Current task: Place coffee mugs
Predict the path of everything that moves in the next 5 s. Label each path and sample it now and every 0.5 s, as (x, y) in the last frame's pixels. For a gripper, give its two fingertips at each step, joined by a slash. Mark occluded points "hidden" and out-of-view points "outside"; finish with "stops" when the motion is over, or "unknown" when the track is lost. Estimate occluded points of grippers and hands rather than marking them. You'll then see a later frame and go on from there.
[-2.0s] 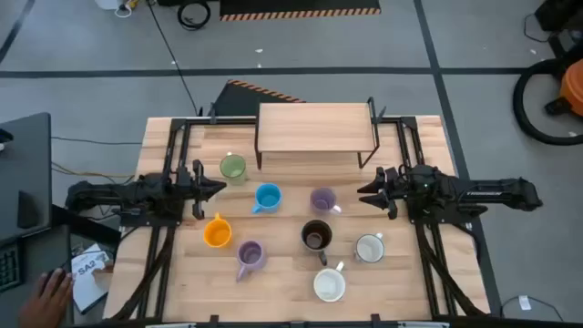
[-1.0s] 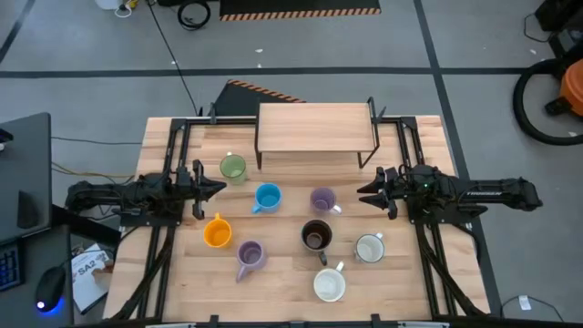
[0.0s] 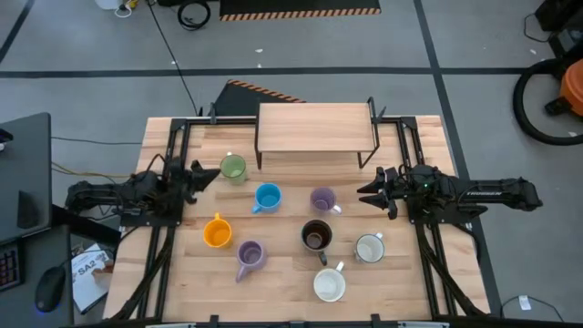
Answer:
robot's left gripper: (221, 170)/(220, 170) (202, 148)/(201, 149) (197, 142)/(197, 142) (186, 134)/(186, 134) (199, 145)/(197, 146) (209, 157)/(210, 159) (209, 154)/(210, 158) stops
robot's right gripper: (358, 198)/(356, 190) (366, 179)/(363, 172) (372, 165)/(367, 160) (342, 162)/(341, 157) (318, 176)/(321, 170) (318, 194)/(323, 188) (350, 236)/(355, 228) (365, 268)/(366, 257) stops

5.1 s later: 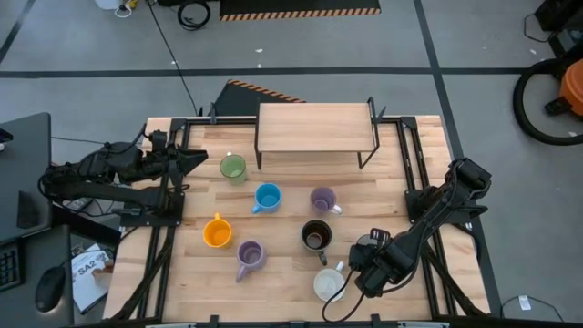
white patterned mug: (369, 249) (368, 249) (367, 238) (360, 201) (346, 170) (345, 140) (352, 115) stops
robot's left gripper: (209, 153)/(210, 156) (209, 153)/(210, 156) (209, 153)/(210, 156) (209, 153)/(210, 156) (214, 155)/(214, 157) (217, 141)/(220, 143) (223, 124)/(228, 127) stops
robot's right gripper: (366, 267)/(367, 259) (366, 263)/(366, 261) (370, 253)/(369, 251) (366, 215)/(365, 213) (353, 181)/(353, 179) (352, 139)/(351, 137) (355, 122)/(354, 120) (356, 124)/(356, 122) (357, 125)/(356, 117) (365, 114)/(365, 104) (360, 115)/(363, 106)

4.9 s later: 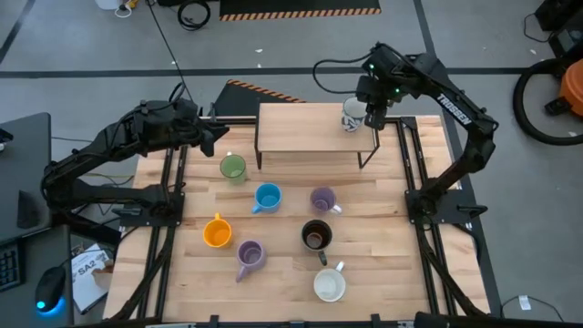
white patterned mug: (354, 114) hidden hidden (353, 115) (355, 112) (358, 108) (358, 105) (359, 102) stops
robot's right gripper: (364, 113)/(367, 104) (343, 114)/(347, 106) (345, 118)/(349, 110) (346, 122)/(348, 118) (348, 122)/(349, 120) (355, 116)/(355, 113) (357, 112)/(357, 109) (357, 108)/(357, 105) (357, 108)/(357, 103) (359, 110)/(359, 103) (360, 103)/(361, 95)

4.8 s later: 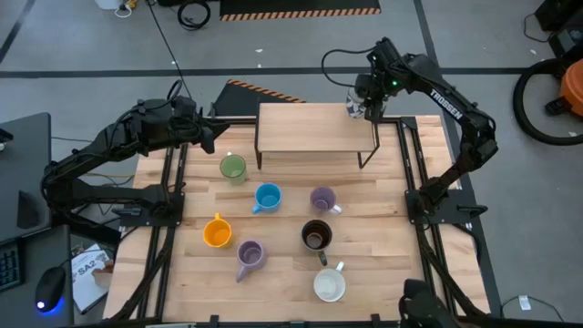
robot's left gripper: (226, 121)/(230, 124) (226, 121)/(230, 124) (230, 129)/(233, 133) (240, 153)/(242, 159) (246, 167)/(248, 172) (246, 170)/(247, 176) (238, 157)/(236, 163) (226, 145)/(223, 151) stops
robot's right gripper: (360, 106)/(361, 98) (361, 103)/(362, 95) (357, 103)/(359, 96) (337, 128)/(339, 120) (330, 157)/(333, 150) (331, 200)/(330, 191) (335, 215)/(331, 205) (331, 217)/(327, 207) (329, 215)/(329, 213) (333, 206)/(333, 204) (341, 174)/(342, 173)

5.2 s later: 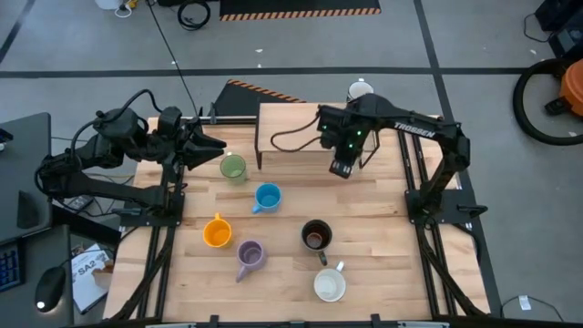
robot's right gripper: (341, 166)/(342, 164) (346, 151)/(347, 150) (352, 141)/(353, 140) (357, 140)/(357, 138) (357, 140)/(358, 138) (357, 140)/(359, 136) (357, 140)/(359, 135) (356, 137)/(358, 131) (354, 118)/(357, 111) (359, 115)/(362, 101) (362, 119)/(368, 96)

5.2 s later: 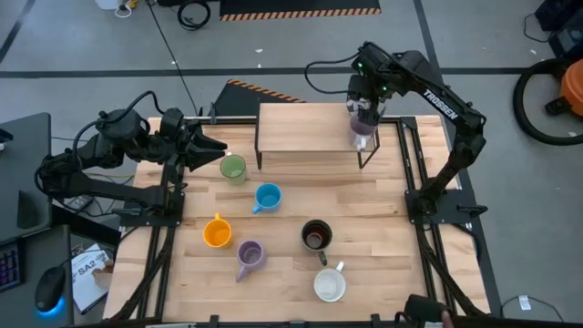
robot's right gripper: (361, 113)/(367, 89) (359, 118)/(362, 95) (359, 121)/(361, 98) (360, 125)/(361, 104) (359, 124)/(359, 105) (359, 122)/(360, 107) stops

